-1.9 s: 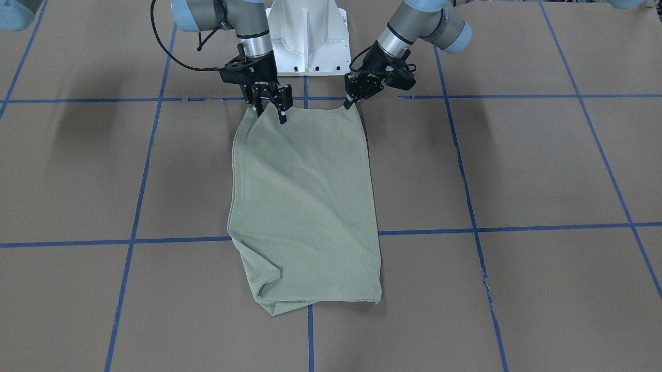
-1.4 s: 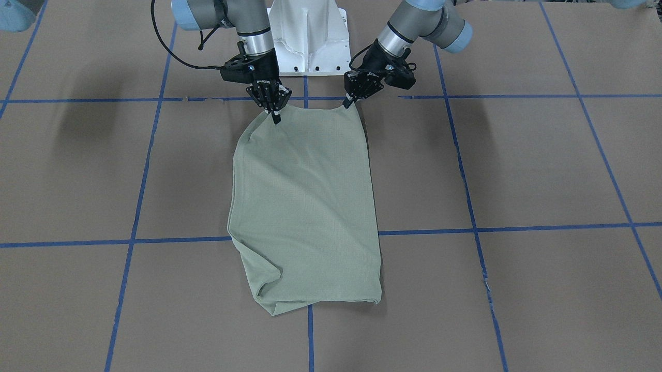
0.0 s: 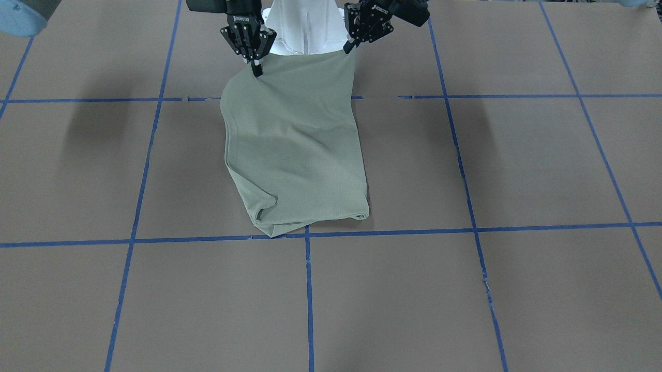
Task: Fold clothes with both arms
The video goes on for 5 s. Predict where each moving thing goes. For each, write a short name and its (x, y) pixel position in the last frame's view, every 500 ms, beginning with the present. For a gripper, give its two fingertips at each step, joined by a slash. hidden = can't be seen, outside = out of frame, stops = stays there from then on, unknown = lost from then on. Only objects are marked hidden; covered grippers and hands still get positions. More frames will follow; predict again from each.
sage green shirt: (296, 144) (297, 158) (298, 173) (299, 180) stops
robot's left gripper: (349, 53)/(348, 53) (353, 113)/(352, 113) (362, 167)/(361, 167) (361, 192)/(359, 192) (366, 197)/(356, 197) (391, 188)/(354, 181) (395, 186)/(358, 178) stops
robot's right gripper: (259, 77)/(257, 77) (260, 135)/(258, 135) (262, 169)/(261, 168) (271, 191)/(269, 191) (272, 209)/(264, 206) (292, 202)/(258, 193) (301, 187)/(266, 180) (296, 197)/(260, 190) (258, 253)/(220, 242) (251, 270)/(210, 260) (286, 234)/(248, 226)

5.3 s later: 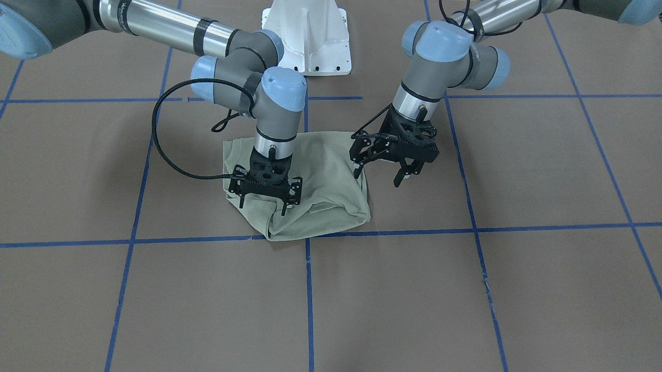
robot's left gripper: (394, 185)/(357, 177) (393, 186)/(356, 177) (392, 185)/(356, 177) (392, 185)/(356, 177) (391, 184)/(355, 176) (392, 177)/(355, 168) (458, 155)/(418, 143) (601, 158)/(553, 143) outside/(638, 127) outside/(652, 124) outside
robot's right gripper: (282, 217)/(244, 210) (280, 200)/(244, 194) (274, 206)/(244, 203) (257, 217)/(238, 215) (200, 250)/(196, 250) (222, 243)/(182, 248) (148, 235)/(94, 243) outside outside outside outside

